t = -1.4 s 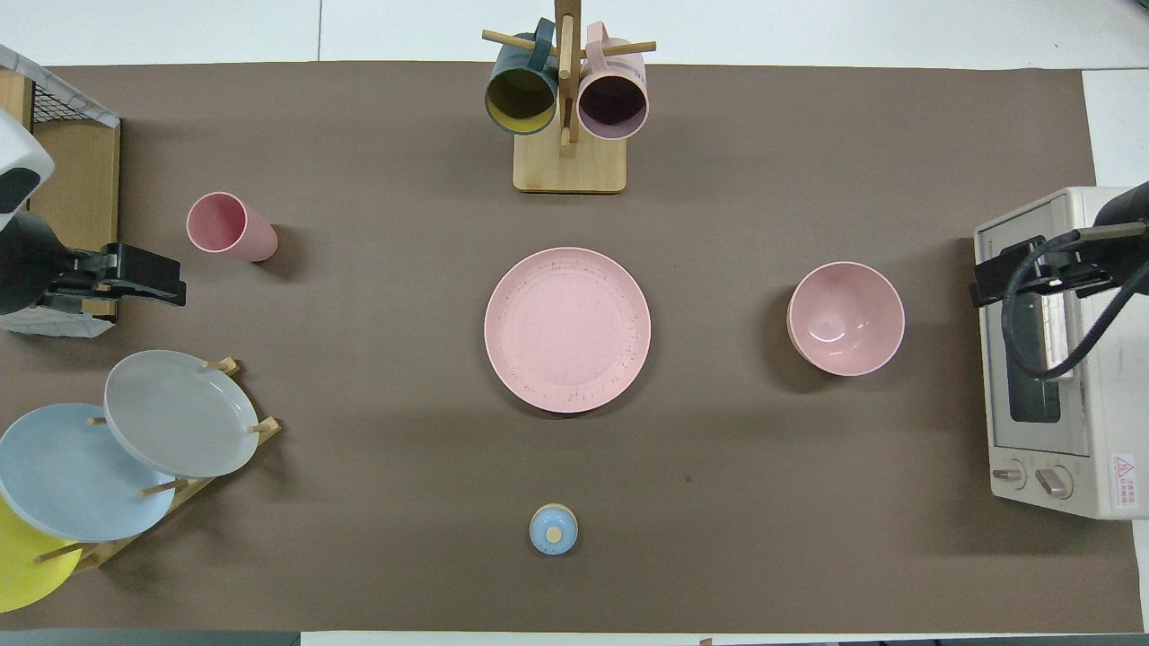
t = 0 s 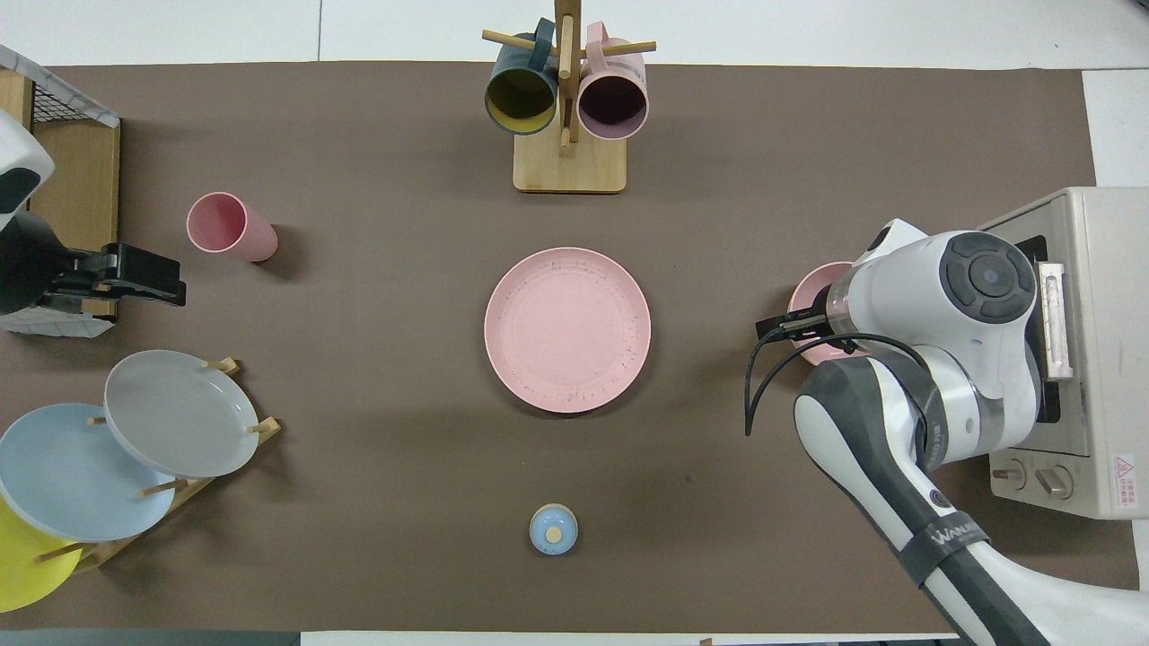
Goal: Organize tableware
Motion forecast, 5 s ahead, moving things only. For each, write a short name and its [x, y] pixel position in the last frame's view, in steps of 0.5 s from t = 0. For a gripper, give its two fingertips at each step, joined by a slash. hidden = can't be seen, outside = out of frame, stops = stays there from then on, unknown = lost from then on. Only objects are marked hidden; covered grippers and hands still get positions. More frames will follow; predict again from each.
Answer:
pink bowl: [846, 318] [846, 318] [847, 306] hidden [573, 323] stops
pink cup: [232, 226] [232, 226] [232, 226] [232, 226] [232, 226] [230, 224] [226, 220] [221, 216] [383, 249] [535, 285] [560, 298]
robot's left gripper: [173, 292]/[74, 300] [173, 292]/[74, 300] [173, 292]/[74, 300] [212, 253]/[126, 262] [279, 215]/[212, 225] [283, 209]/[218, 221] [267, 225]/[238, 229] [251, 212]/[248, 213] [388, 213]/[384, 214] [570, 265]/[567, 267] [579, 279]/[576, 281]
robot's right gripper: [825, 324]/[772, 335] [808, 331]/[778, 338] [794, 324]/[791, 325] [574, 320]/[570, 321] [515, 321]/[512, 321] [523, 326]/[514, 326] [661, 253]/[585, 252] [923, 248]/[830, 260] [989, 290]/[898, 305] [1014, 287]/[923, 299] [1015, 291]/[924, 302]

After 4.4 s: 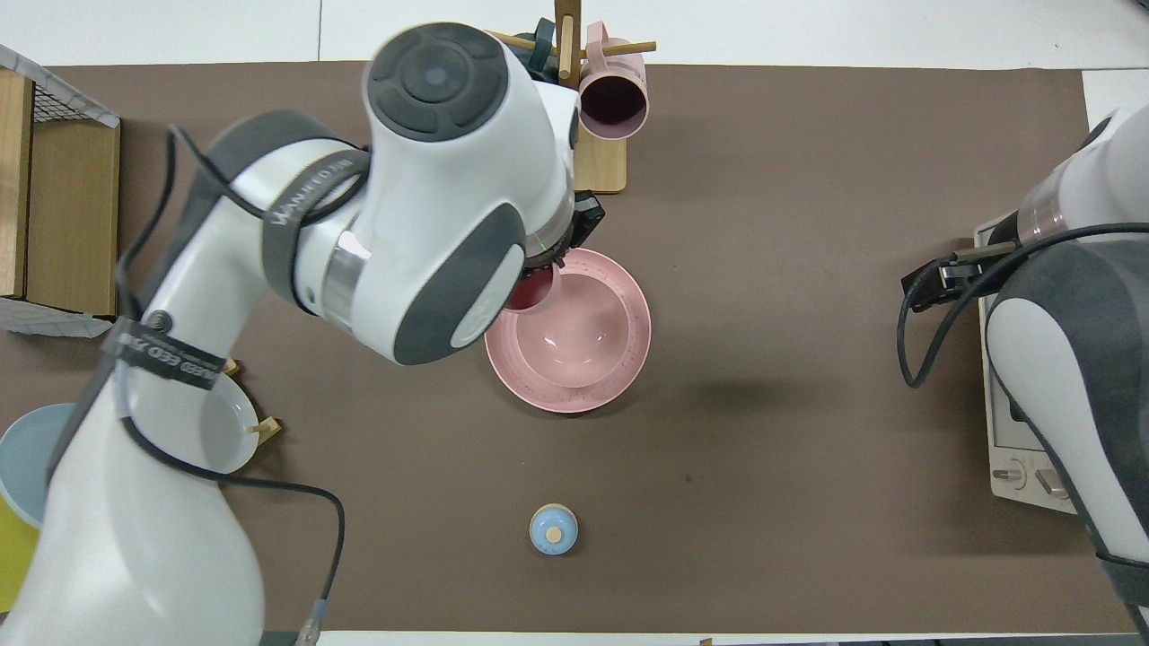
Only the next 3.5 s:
pink cup: [526, 282] [557, 293] [567, 310] [574, 321] stops
robot's left gripper: [551, 257]/[548, 259] [579, 274]/[577, 276] [585, 293]/[582, 295] [593, 281]/[560, 300] [407, 207]/[327, 250] [134, 258]/[33, 281] [154, 278]/[56, 296] [149, 309]/[42, 324]
robot's right gripper: [1008, 287]/[918, 300] [1015, 291]/[925, 302] [1020, 291]/[928, 302] [1042, 291]/[947, 301] [1061, 285]/[963, 295] stops

